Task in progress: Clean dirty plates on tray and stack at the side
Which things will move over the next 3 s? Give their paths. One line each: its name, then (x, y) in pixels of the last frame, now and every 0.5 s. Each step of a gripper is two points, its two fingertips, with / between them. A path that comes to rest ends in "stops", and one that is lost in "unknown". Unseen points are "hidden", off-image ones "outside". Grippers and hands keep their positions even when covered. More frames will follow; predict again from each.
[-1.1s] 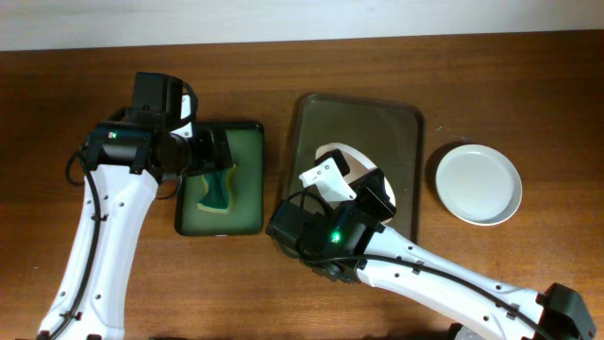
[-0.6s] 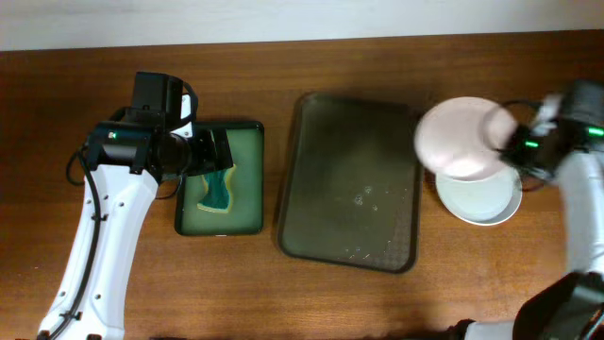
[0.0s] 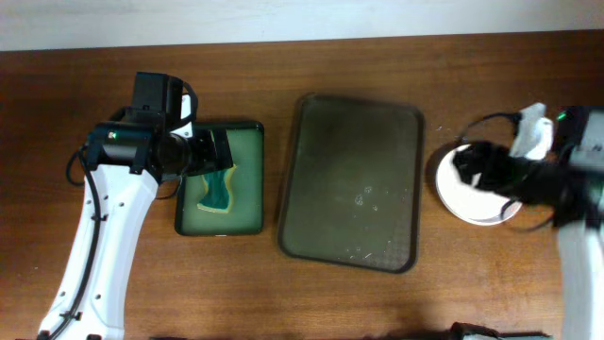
robot's left gripper: (179, 165)/(228, 153) (179, 165)/(228, 153) (179, 165)/(228, 153) (179, 165)/(228, 153) (178, 143)/(228, 134) (139, 216)/(186, 204) (148, 221)/(193, 210)
robot's right gripper: (452, 159)/(490, 172) (390, 164)/(441, 140) (389, 234)/(434, 210) (385, 224)/(430, 201) stops

